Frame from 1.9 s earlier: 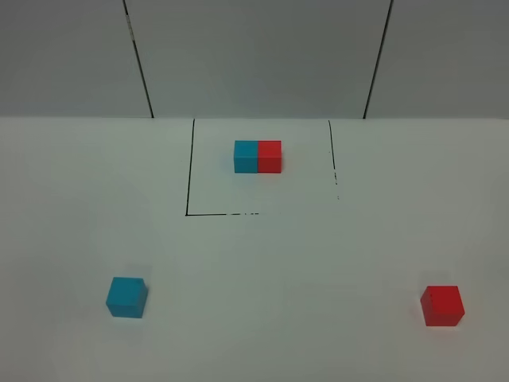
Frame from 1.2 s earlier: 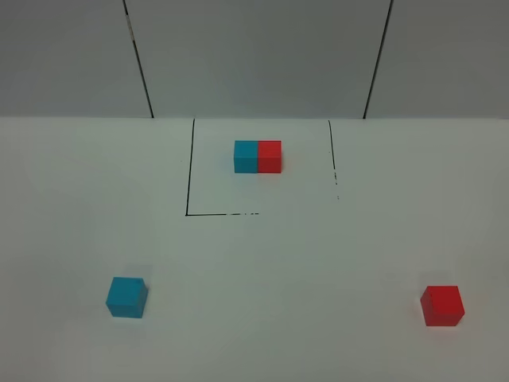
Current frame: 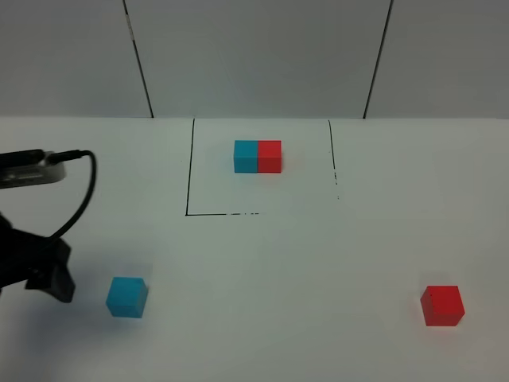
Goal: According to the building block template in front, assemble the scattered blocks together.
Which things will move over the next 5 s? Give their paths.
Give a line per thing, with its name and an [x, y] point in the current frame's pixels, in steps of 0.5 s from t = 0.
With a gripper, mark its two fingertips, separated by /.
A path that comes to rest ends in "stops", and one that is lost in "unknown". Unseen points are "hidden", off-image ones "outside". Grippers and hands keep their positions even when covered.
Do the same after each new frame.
blue cube: [127, 298] [127, 298] [127, 298] [127, 298] [128, 295] [163, 214] [233, 233] [255, 248] [254, 252] stops
left gripper: [0, 298]/[68, 301] [59, 290]/[124, 294] [89, 297]/[151, 301] [100, 307]/[157, 313] [110, 299]/[144, 307] [155, 211]/[175, 231] [231, 231]/[234, 260] [256, 245]/[254, 278] [256, 249]/[256, 282] [258, 236]/[258, 280] [265, 203]/[267, 250]

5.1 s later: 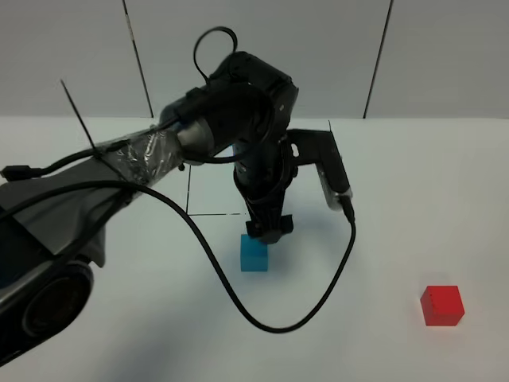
left gripper: [267, 195]/[270, 241] [82, 204]/[102, 229] outside outside outside outside outside outside outside outside outside

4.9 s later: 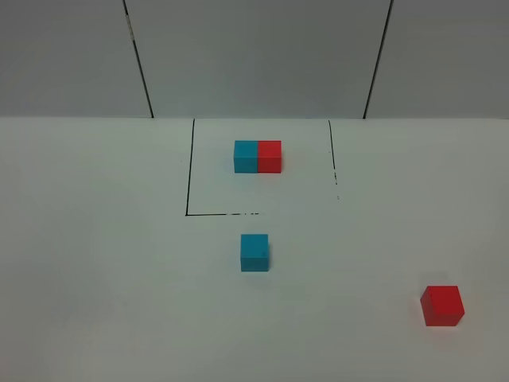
red cube: [442, 306] [442, 306] [442, 306] [442, 306] [442, 306] [442, 306] [442, 306] [442, 306] [438, 294] [396, 254] [329, 219]
right gripper: outside outside outside outside [448, 303]/[507, 307] [420, 302]/[499, 305] [405, 307]/[481, 306] [402, 316]/[476, 314] [414, 309]/[462, 305] [393, 280]/[408, 259] [336, 251]/[333, 217]

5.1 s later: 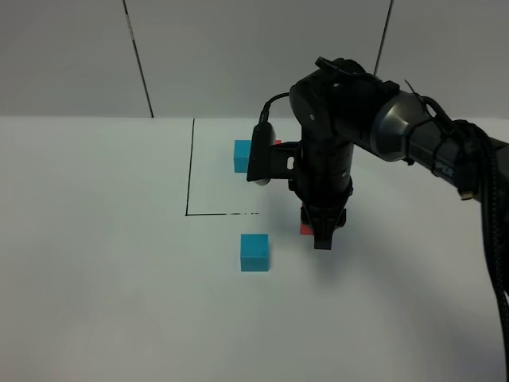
red cube: [315, 216] [305, 248] [301, 254] [294, 253] [291, 253] [288, 253] [285, 252] stops
right gripper: [322, 247]/[319, 215] [313, 271]/[310, 240] [307, 279]/[305, 247] [300, 280]/[298, 247] [298, 280]/[295, 247] [295, 280]/[293, 247] [293, 280]/[291, 247] [293, 280]/[291, 247] [292, 280]/[290, 247] [290, 280]/[288, 247] [287, 279]/[286, 240]

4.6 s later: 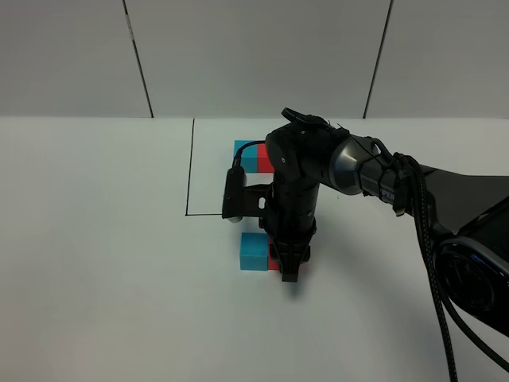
right gripper: [289, 280]/[288, 247] [285, 279]/[285, 237] [282, 270]/[284, 222] [303, 221]/[323, 183] [393, 136]/[461, 121] outside outside outside outside outside outside

